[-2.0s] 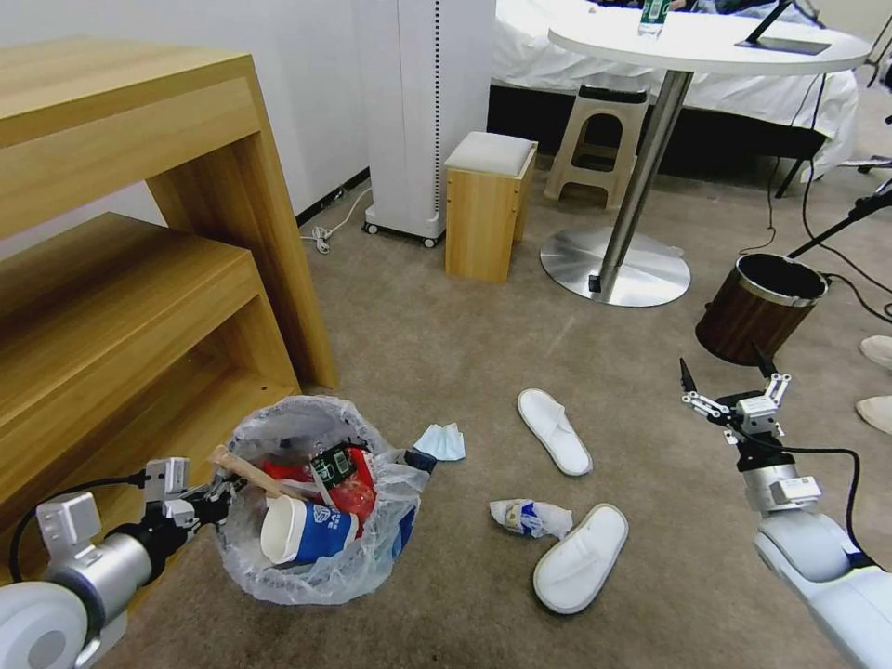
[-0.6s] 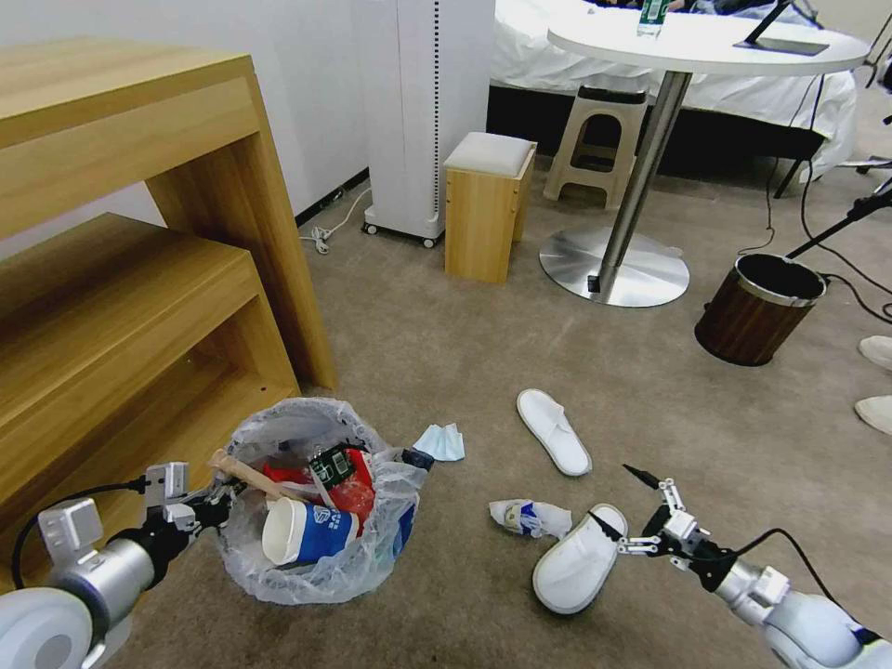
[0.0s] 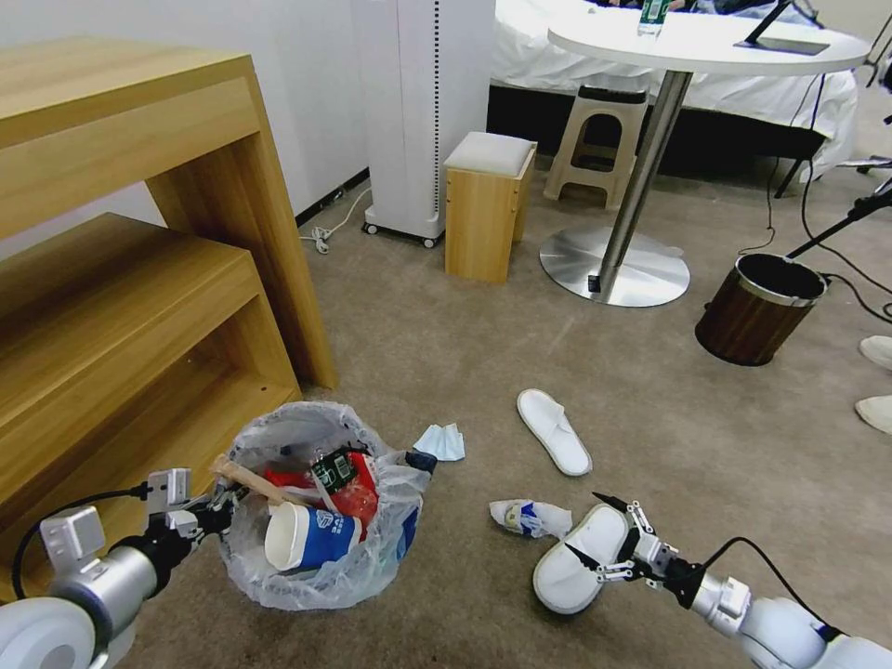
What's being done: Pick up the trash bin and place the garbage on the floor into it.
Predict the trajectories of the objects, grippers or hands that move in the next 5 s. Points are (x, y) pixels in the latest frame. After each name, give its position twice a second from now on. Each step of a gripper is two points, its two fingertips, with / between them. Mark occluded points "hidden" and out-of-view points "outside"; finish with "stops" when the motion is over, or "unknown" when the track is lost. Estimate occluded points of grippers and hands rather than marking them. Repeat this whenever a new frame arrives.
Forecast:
robot's right gripper: (594, 495)/(567, 546) (634, 517)/(601, 562) (646, 528)/(604, 565) (642, 549)/(600, 586) (629, 559)/(587, 596) (615, 568)/(575, 606) (619, 574)/(581, 615) (631, 557)/(600, 603) (614, 528)/(592, 577) (599, 525)/(582, 573) (594, 527)/(580, 576)

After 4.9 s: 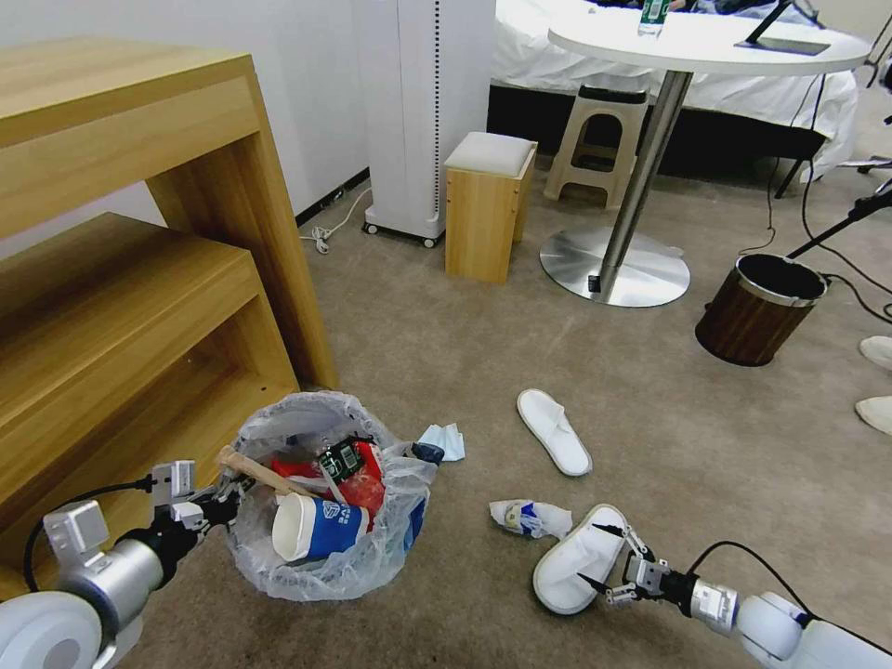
blue trash bin with plastic liner: (329, 496) (329, 495) (329, 494) (329, 494) (329, 495) (328, 499) (328, 504) (328, 509) (326, 516) (328, 525) (330, 535)
white slipper: (580, 560) (580, 560) (580, 560) (581, 556) (583, 552) (586, 549) (589, 545) (592, 542) (605, 523) (582, 471) (559, 420)
robot's left gripper: (260, 469)/(261, 469) (260, 468)/(261, 468) (260, 468)/(260, 468) (259, 471)/(259, 470) (259, 469)/(260, 469) (260, 467)/(261, 467) (261, 468)/(261, 468) (259, 482)/(259, 482) (259, 487)/(259, 487) (262, 493)/(262, 493) (264, 503)/(264, 503)
robot's right gripper: (594, 528)/(580, 577) (588, 535)/(578, 581) (583, 543)/(574, 589) (580, 550)/(573, 588) (576, 555)/(572, 579) (577, 561)/(577, 564) (580, 557)/(580, 559) (582, 547)/(582, 549) (600, 524)/(599, 526) (592, 474)/(592, 474) (561, 425)/(560, 426)

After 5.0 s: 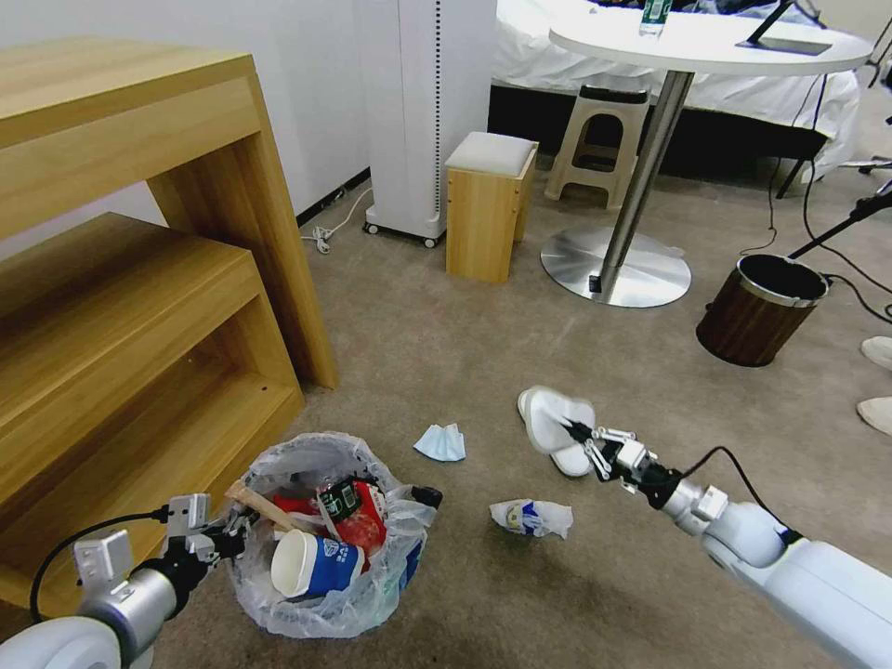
blue trash bin with plastic liner: (330, 535) (330, 534) (331, 537) (333, 535) (334, 528) (332, 519) (328, 509) (323, 502) (316, 493) (314, 485) (317, 481)
white slipper: (559, 420) (538, 382) (508, 353) (468, 340) (403, 352) (346, 360) (294, 367) (265, 413) (254, 437) (262, 455) (272, 469)
robot's left gripper: (264, 503)/(264, 503) (265, 502)/(265, 502) (266, 506)/(266, 506) (268, 508)/(268, 508) (271, 503)/(271, 503) (271, 494)/(271, 494) (266, 488)/(267, 488) (261, 481)/(262, 481) (254, 472)/(254, 472) (252, 466)/(252, 466) (255, 460)/(255, 460)
robot's right gripper: (561, 425)/(560, 426) (541, 386)/(541, 386) (519, 357)/(519, 357) (489, 340)/(489, 341) (418, 355)/(417, 355) (360, 364)/(360, 364) (310, 362)/(310, 363) (280, 415)/(280, 415) (268, 433)/(268, 433) (276, 453)/(276, 453) (284, 461)/(284, 462)

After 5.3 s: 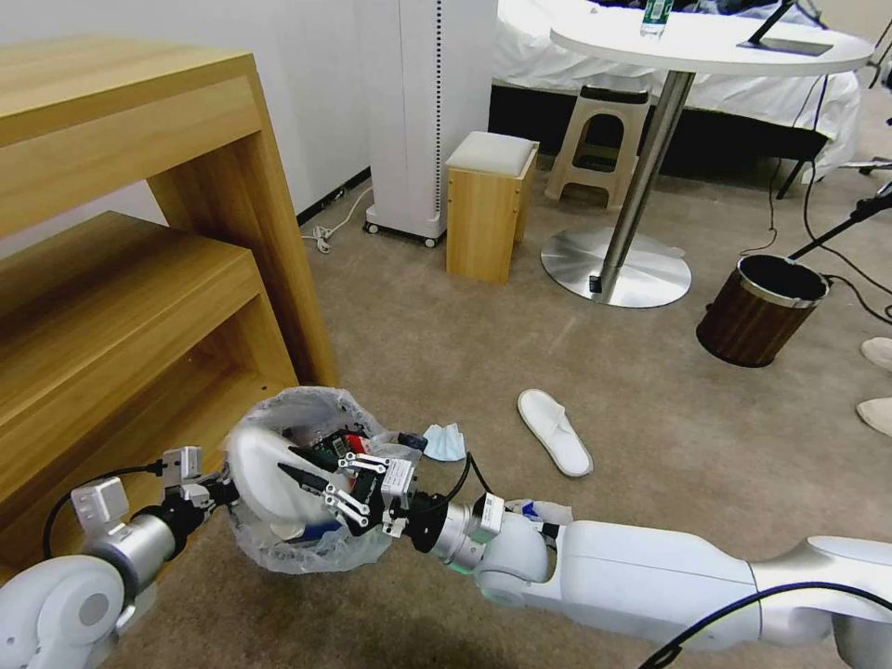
white slipper: (277, 477) (279, 509) (282, 512) (282, 519) (276, 520) (271, 522) stops
crumpled white and blue wrapper: (531, 518) (531, 518) (531, 518) (531, 518) (531, 518) (531, 518) (531, 518) (531, 518) (532, 523) (533, 534) (535, 553)
robot's right gripper: (294, 453)/(286, 468) (309, 445)/(278, 498) (324, 410)/(284, 472) (357, 328)/(309, 381) (459, 291)/(410, 330) (590, 309)/(539, 335) (648, 340)/(593, 363) (679, 360)/(622, 382) (675, 362)/(620, 386) (671, 363)/(618, 387) (666, 364)/(615, 388)

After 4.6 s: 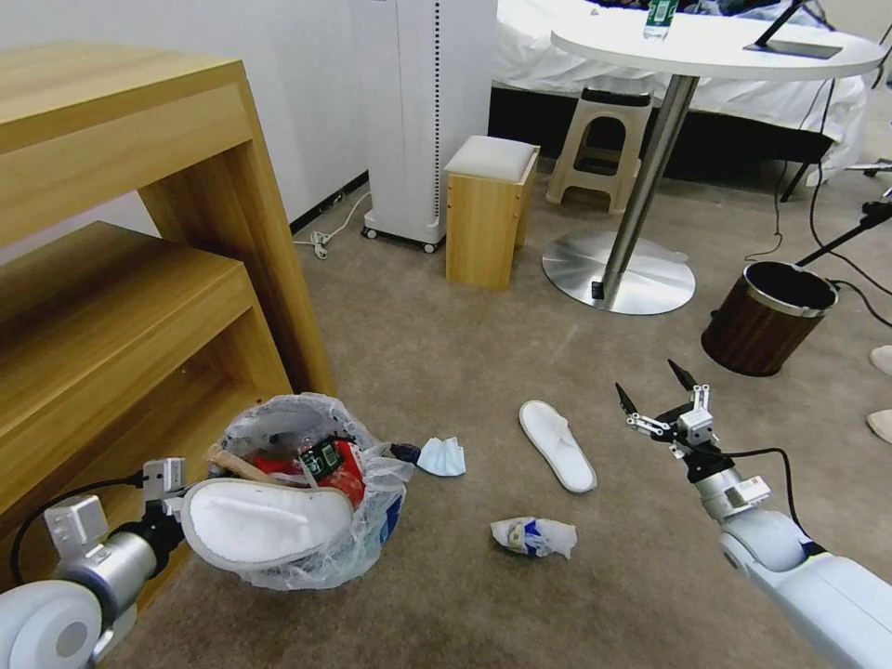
crumpled white and blue wrapper: (534, 537) (535, 557) (541, 592) (542, 599) stops
robot's right gripper: (669, 363)/(617, 386) (664, 364)/(614, 388) (659, 364)/(610, 387) (641, 386)/(595, 418) (608, 438)/(574, 482) (591, 474)/(565, 525) (573, 504)/(558, 563) (563, 539)/(560, 604) (566, 561)/(571, 630) (572, 557)/(575, 623) (560, 568)/(563, 631)

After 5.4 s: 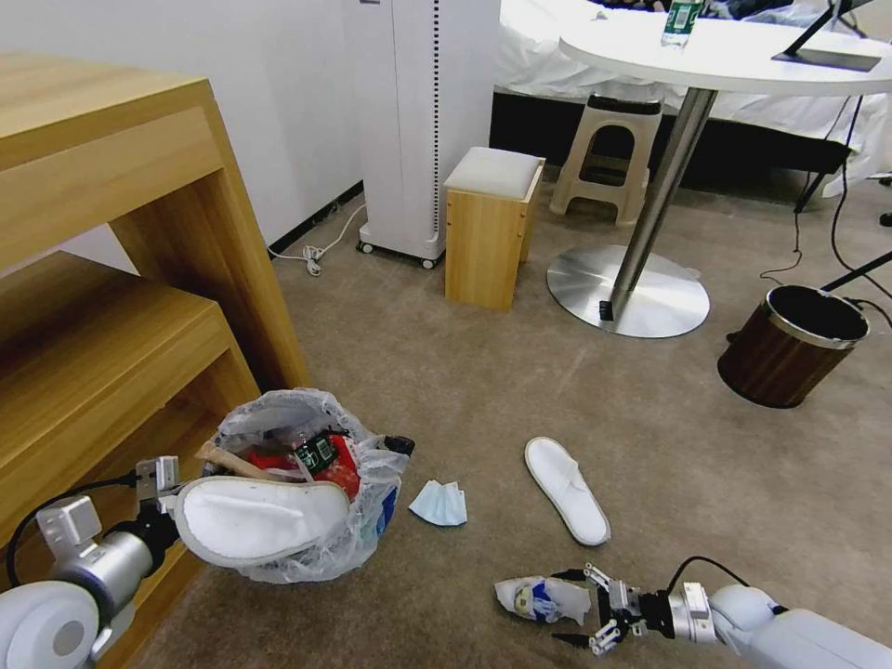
blue trash bin with plastic liner: (304, 486) (307, 482) (309, 484) (311, 487) (315, 496) (318, 506) (322, 516) (327, 526) (333, 533) stops
white slipper: (262, 521) (261, 518) (263, 520) (266, 523) (270, 531) (275, 540) (279, 549) (283, 558) (290, 561) (295, 560) (295, 556)
crumpled white and blue wrapper: (542, 599) (546, 599) (549, 595) (551, 586) (552, 561) (553, 536) (544, 501) (522, 449) (478, 405) (406, 382) (332, 396)
robot's left gripper: (239, 463)/(239, 463) (239, 458)/(240, 458) (242, 458)/(242, 458) (243, 460)/(244, 460) (243, 459)/(243, 459) (247, 472)/(247, 472) (256, 486)/(256, 486) (260, 492)/(260, 492) (268, 494)/(269, 494) stops
robot's right gripper: (554, 576)/(556, 634) (563, 590)/(564, 647) (574, 581)/(572, 633) (568, 582)/(566, 606) (571, 592)/(571, 592) (572, 568)/(572, 568) (570, 510)/(570, 510) (549, 462)/(549, 462) (527, 406)/(527, 407) (459, 384)/(459, 384) (381, 403)/(381, 404)

